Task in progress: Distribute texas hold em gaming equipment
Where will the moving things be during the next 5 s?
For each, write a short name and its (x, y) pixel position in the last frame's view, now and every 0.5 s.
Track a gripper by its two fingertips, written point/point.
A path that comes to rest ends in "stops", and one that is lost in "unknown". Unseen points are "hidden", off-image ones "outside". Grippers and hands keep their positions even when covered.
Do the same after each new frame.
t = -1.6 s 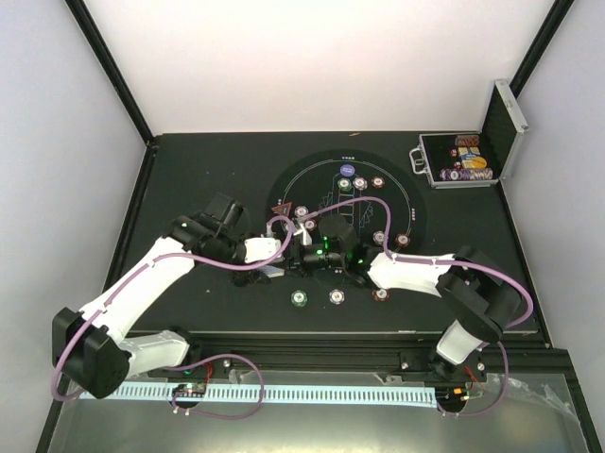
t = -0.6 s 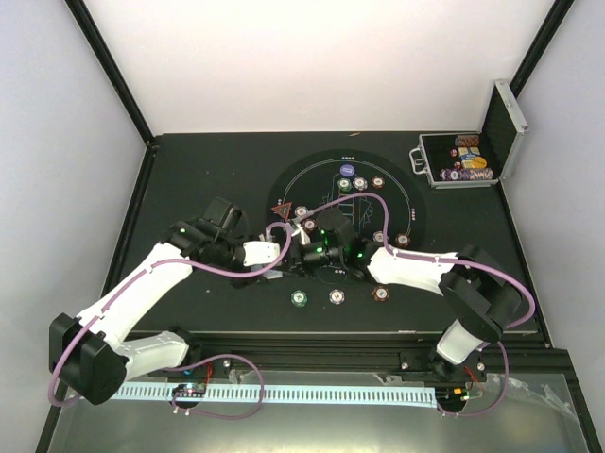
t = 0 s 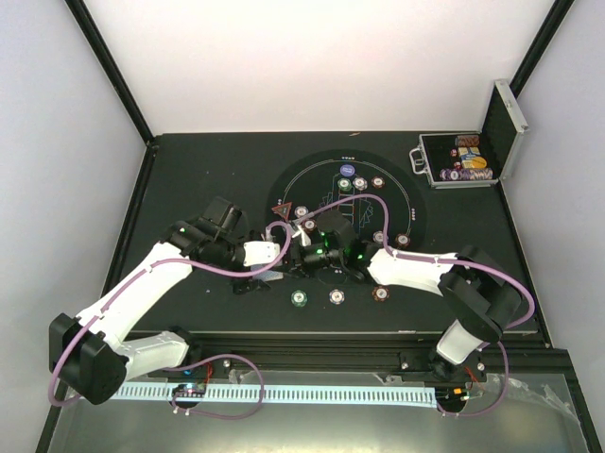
blue-backed playing card: (268, 270) (269, 270) (269, 269) (269, 269) (269, 269) (270, 268) (274, 267) (282, 260) (295, 235) (288, 204) (282, 201)
right gripper: (274, 264)/(276, 270) (274, 264)/(276, 270) (274, 264)/(276, 270) (274, 264)/(276, 270) (274, 262)/(277, 271) (277, 259)/(281, 270) (283, 258)/(286, 267) (289, 255)/(291, 259) (303, 231)/(304, 235) (296, 199)/(298, 202) (296, 189)/(299, 198)

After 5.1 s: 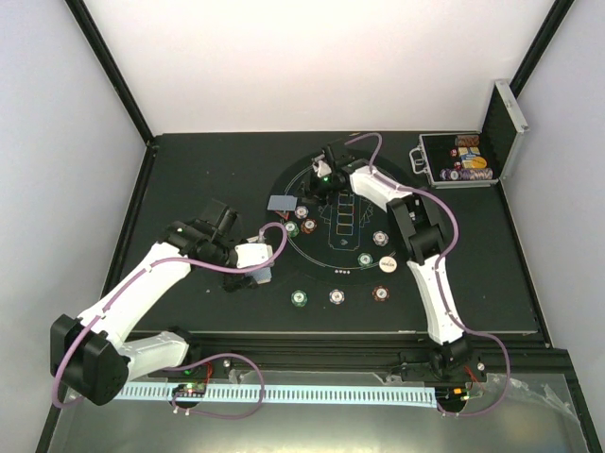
blue-backed playing card: (258, 272) (259, 270) (261, 268) (261, 268) (263, 268) (270, 266) (277, 262) (283, 258) (287, 254) (295, 244) (327, 192)
right gripper: (299, 188)/(302, 200) (292, 231)/(298, 241) (280, 252)/(284, 263) (268, 261)/(272, 270) (265, 264)/(268, 270) (272, 260)/(274, 265) (278, 256)/(280, 260) (284, 252)/(286, 256) (288, 248)/(290, 252) (295, 239)/(297, 242) (327, 186)/(329, 190)

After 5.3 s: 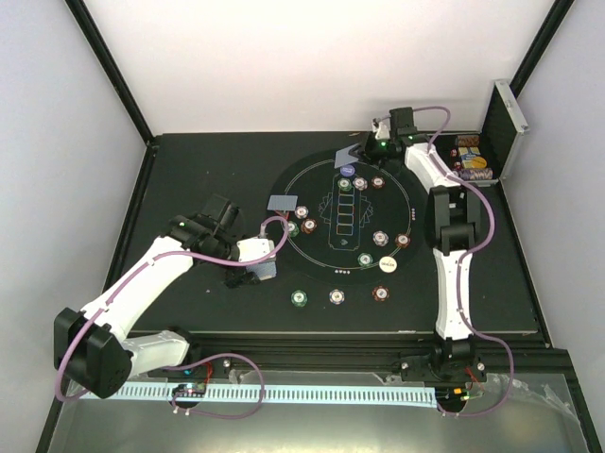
blue-backed playing card: (348, 156) (348, 171) stops
blue-backed playing card: (262, 268) (262, 269) (262, 269) (262, 267) (263, 266) (263, 266) (264, 265) (266, 265) (270, 263) (285, 260) (340, 251)
right gripper: (349, 151)/(351, 155) (355, 160)/(359, 168) (347, 176)/(352, 188) (307, 225)/(311, 237) (272, 257)/(276, 267) (263, 263)/(266, 270) (267, 261)/(269, 266) (271, 260)/(273, 264) (276, 259)/(278, 263) (292, 255)/(294, 259) (348, 247)/(349, 251)

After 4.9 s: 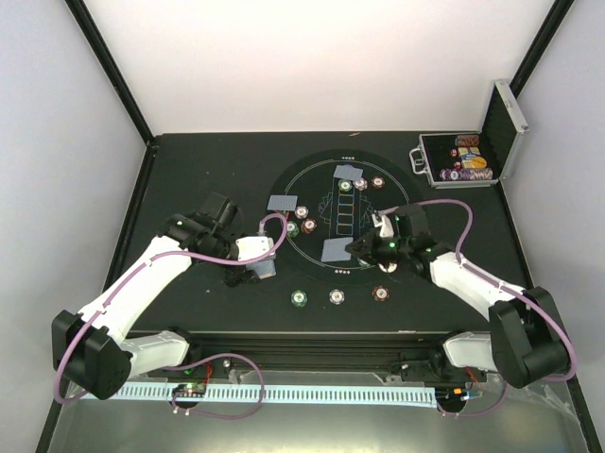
blue-backed playing card: (337, 250) (358, 256) (370, 258) (370, 260) (370, 260) hidden hidden hidden hidden (370, 260) (370, 260)
blue-backed playing card: (262, 266) (262, 266) (262, 266) (262, 266) (262, 266) (262, 266) (262, 266) (265, 265) (273, 261) (285, 252) (293, 224)
right gripper: (345, 246)/(347, 250) (365, 253)/(366, 257) (381, 255)/(384, 260) (378, 252)/(382, 263) (306, 251)/(311, 263) (267, 259)/(271, 268) (260, 263)/(264, 269) (264, 262)/(266, 266) (274, 257)/(276, 261) (286, 247)/(288, 251) (295, 220)/(297, 224)

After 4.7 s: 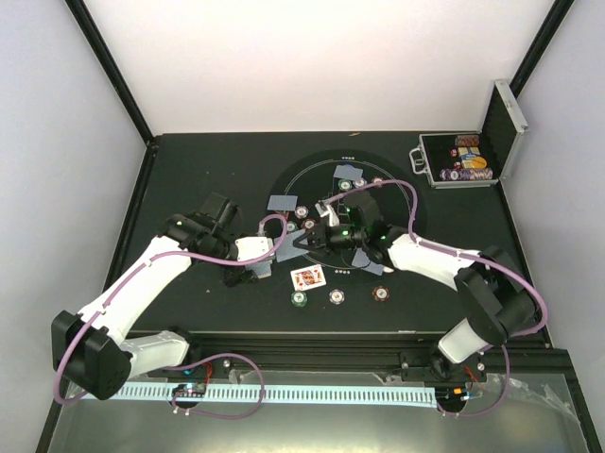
blue-backed playing card: (291, 245) (295, 205) (291, 197) stops
red court playing card: (308, 277) (308, 277) (308, 277) (308, 277) (308, 277) (305, 279) (294, 282) (276, 287) stops
right gripper: (293, 242)/(295, 245) (296, 202)/(298, 205) (296, 188)/(301, 196) (302, 207)/(308, 217) (310, 234)/(317, 244) (305, 258)/(314, 266) (294, 266)/(304, 276) (289, 271)/(301, 283) (282, 258)/(291, 270) (266, 263)/(273, 274) (258, 265)/(262, 271)

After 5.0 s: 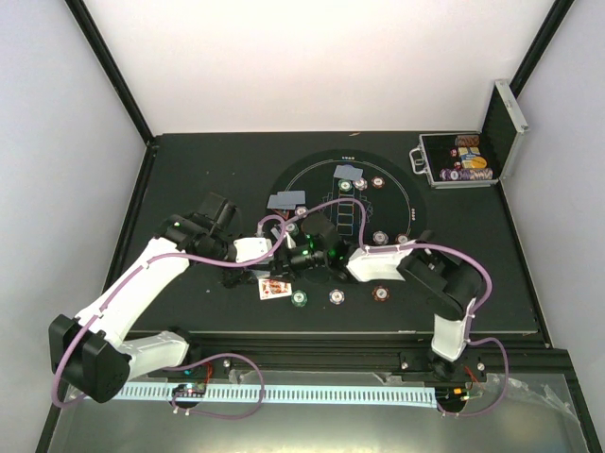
blue-backed playing card: (258, 267) (270, 263) (284, 253) (329, 189) (352, 169) stops
blue-backed playing card: hidden hidden (261, 264) (261, 264) (261, 264) (262, 264) (262, 264) (262, 264) (262, 263) (267, 262) (274, 260)
right gripper: (257, 265)/(262, 272) (269, 260)/(271, 264) (282, 250)/(284, 254) (327, 186)/(329, 190) (351, 165)/(354, 169) (348, 174)/(356, 183) (316, 214)/(321, 225) (284, 250)/(288, 262) (263, 260)/(267, 267) (269, 259)/(271, 264) (277, 254)/(279, 258)

